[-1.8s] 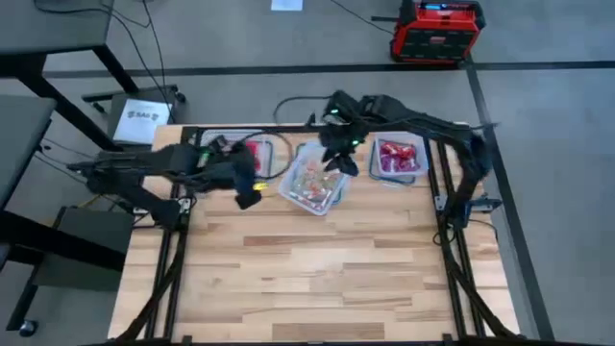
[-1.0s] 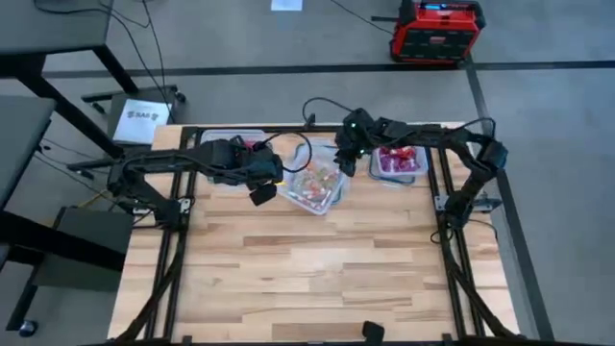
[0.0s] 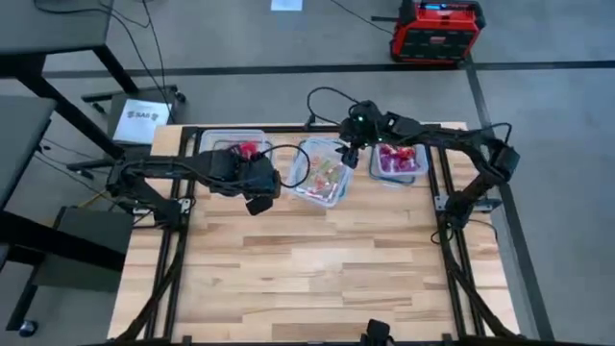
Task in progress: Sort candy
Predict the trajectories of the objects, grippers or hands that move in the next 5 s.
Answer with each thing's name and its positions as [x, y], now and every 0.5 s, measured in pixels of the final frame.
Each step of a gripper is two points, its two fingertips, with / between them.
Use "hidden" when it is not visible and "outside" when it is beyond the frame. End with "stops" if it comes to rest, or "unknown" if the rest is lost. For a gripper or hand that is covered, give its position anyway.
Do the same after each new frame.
clear plastic tub of mixed candy: [321, 173] [319, 176] [337, 196] [348, 250] [344, 262] stops
clear lid with teal rim: [324, 174] [324, 174] [327, 174] [327, 174] [327, 174] [328, 173] [329, 172] [312, 167] [314, 170] [317, 174] [319, 177]
left gripper: [279, 188]/[279, 178] [279, 188]/[279, 178] [280, 188]/[280, 178] [283, 190]/[282, 177] [287, 195]/[287, 178] [299, 199]/[300, 183] [310, 203]/[312, 189] [312, 198]/[313, 192] [305, 194]/[306, 190] stops
right gripper: [346, 159]/[336, 150] [343, 162]/[340, 158] [360, 177]/[358, 172] [361, 220]/[359, 216] [365, 229]/[363, 226] [364, 231]/[361, 228] [363, 233]/[360, 229] [362, 232]/[359, 228] [359, 221]/[356, 216] [363, 207]/[360, 198] [369, 194]/[366, 178]

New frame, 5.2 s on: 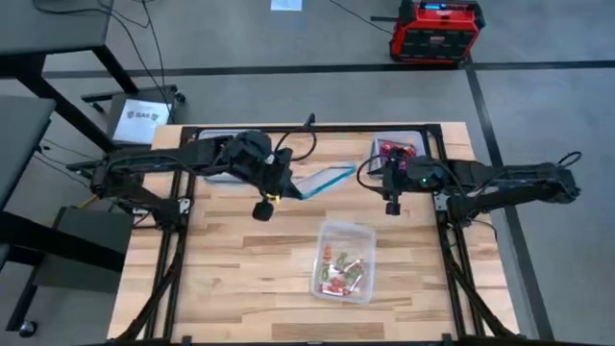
clear plastic tub of mixed candy: [344, 262] [344, 262] [345, 264] [347, 264] [347, 266] [346, 265] [348, 257] [339, 234] [329, 230] stops
clear lid with teal rim: [321, 181] [321, 189] [291, 239] [244, 251] [238, 252] stops
left gripper: [302, 199]/[303, 196] [292, 204]/[293, 201] [291, 205]/[292, 201] [285, 202]/[287, 199] [279, 214]/[281, 210] [277, 219]/[279, 215] [276, 220]/[278, 216] [275, 223]/[277, 219] [275, 223]/[277, 219] [277, 232]/[279, 227] [282, 249]/[285, 243]
right gripper: [369, 190]/[366, 173] [359, 180]/[361, 165] [350, 193]/[349, 178] [361, 205]/[361, 191] [360, 231]/[357, 218] [355, 231]/[350, 221] [354, 228]/[350, 222] [360, 208]/[356, 203] [354, 198]/[351, 193] [358, 193]/[352, 184] [360, 201]/[354, 193]

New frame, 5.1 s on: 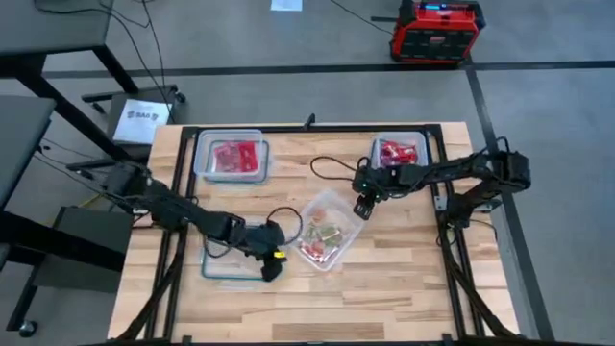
clear lid with teal rim: [238, 252] [238, 252] [238, 252] [238, 252] [238, 252] [243, 258] [250, 271] [250, 277] stops
left gripper: [283, 253]/[286, 246] [291, 239]/[293, 235] [284, 227]/[285, 222] [268, 225]/[269, 220] [257, 222]/[260, 218] [260, 227]/[263, 225] [261, 230]/[264, 227] [257, 237]/[260, 233] [249, 253]/[253, 246] [240, 269]/[245, 259] [241, 284]/[250, 271]
right gripper: [360, 203]/[355, 195] [359, 215]/[356, 209] [363, 220]/[360, 213] [367, 224]/[363, 215] [360, 230]/[358, 221] [358, 234]/[356, 225] [358, 233]/[356, 225] [355, 241]/[353, 232] [347, 263]/[345, 251] [338, 284]/[336, 271] [326, 290]/[323, 269]

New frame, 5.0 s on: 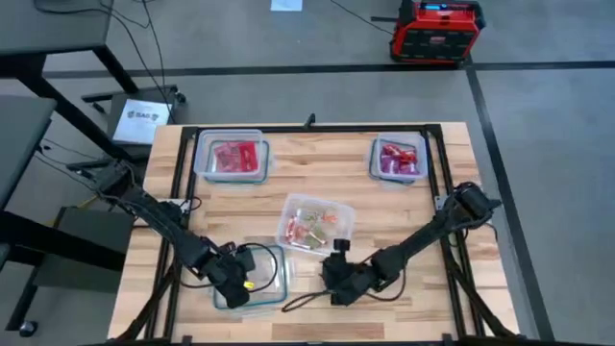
clear plastic tub of mixed candy: [315, 226] [310, 206] [310, 206] [310, 206] [310, 206] [310, 206] [311, 204] stops
clear lid with teal rim: [250, 277] [250, 277] [263, 283] [273, 289] [275, 298] [277, 308] [291, 281] [306, 254] [321, 227] [330, 231] [338, 235]
left gripper: [241, 284]/[250, 271] [237, 285]/[246, 272] [246, 290]/[253, 278] [253, 295]/[260, 283] [254, 299]/[262, 285] [256, 304]/[263, 287] [257, 290]/[264, 272] [258, 276]/[264, 257] [258, 261]/[264, 242] [269, 253]/[271, 235] [280, 245]/[277, 227]
right gripper: [326, 290]/[323, 269] [314, 281]/[316, 268] [311, 283]/[312, 273] [309, 285]/[310, 278] [314, 290]/[315, 284] [318, 294]/[319, 289] [332, 277]/[333, 272] [347, 259]/[347, 254] [361, 242]/[360, 236] [363, 237]/[362, 232] [364, 232]/[363, 227]

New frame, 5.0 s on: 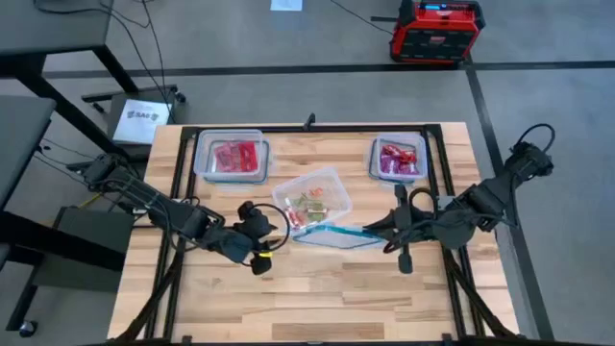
clear lid with teal rim: [338, 235] [342, 240] [345, 243] [345, 241] [341, 236] [325, 205] [307, 163] [310, 170] [308, 160] [309, 164] [310, 167]
left gripper: [280, 245]/[277, 227] [290, 245]/[286, 228] [300, 245]/[296, 230] [309, 250]/[306, 235] [308, 237]/[307, 231] [289, 203]/[289, 198] [283, 171]/[283, 166] [291, 175]/[290, 170] stops
right gripper: [364, 232]/[363, 227] [362, 233]/[361, 228] [360, 234]/[359, 229] [355, 233]/[354, 228] [356, 230]/[356, 225] [365, 216]/[368, 205] [376, 204]/[381, 190] [367, 217]/[372, 206] [353, 203]/[358, 191] [339, 191]/[343, 179] [336, 184]/[339, 171]

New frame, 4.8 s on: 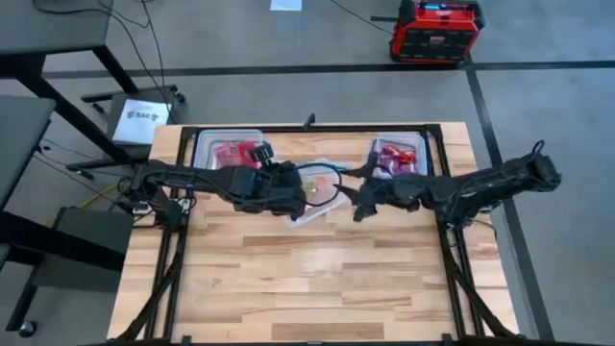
clear plastic tub of mixed candy: [312, 192] [313, 192] [312, 188] [311, 186] [310, 185] [310, 184] [308, 184] [307, 184] [307, 184] [307, 184] [326, 209]
clear lid with teal rim: [312, 170] [307, 161] [307, 170] [308, 174] [310, 175] [311, 176] [314, 153] [319, 132] [326, 131] [327, 130] [318, 157]
left gripper: [291, 174]/[290, 169] [289, 169]/[288, 164] [297, 184]/[294, 181] [300, 191]/[295, 188] [299, 192]/[293, 189] [297, 193]/[292, 190] [297, 209]/[286, 200] [308, 221]/[294, 204] [313, 211]/[308, 197] [311, 211]/[309, 204] [306, 232]/[306, 225]
right gripper: [333, 185]/[338, 171] [339, 184]/[341, 170] [351, 193]/[351, 179] [353, 194]/[353, 181] [349, 188]/[348, 179] [345, 183]/[344, 177] [348, 163]/[348, 159] [358, 146]/[358, 141] [361, 145]/[361, 140] [362, 144]/[362, 139] [356, 161]/[356, 158]

